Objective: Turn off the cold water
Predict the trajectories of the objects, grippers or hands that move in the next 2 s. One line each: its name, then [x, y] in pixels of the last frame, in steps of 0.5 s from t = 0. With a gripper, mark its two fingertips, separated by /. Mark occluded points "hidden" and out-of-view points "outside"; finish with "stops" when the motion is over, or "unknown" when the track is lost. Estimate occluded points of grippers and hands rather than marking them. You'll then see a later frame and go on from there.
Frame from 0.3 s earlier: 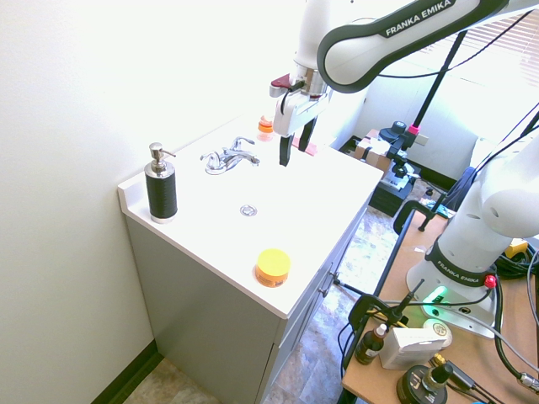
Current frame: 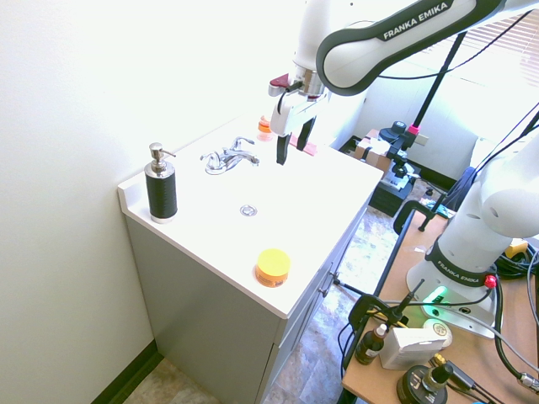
robot gripper: [280, 164]/[300, 150] [265, 144]/[287, 130] [255, 146]/[276, 132] [251, 142]/[272, 129] [250, 136]/[273, 123]

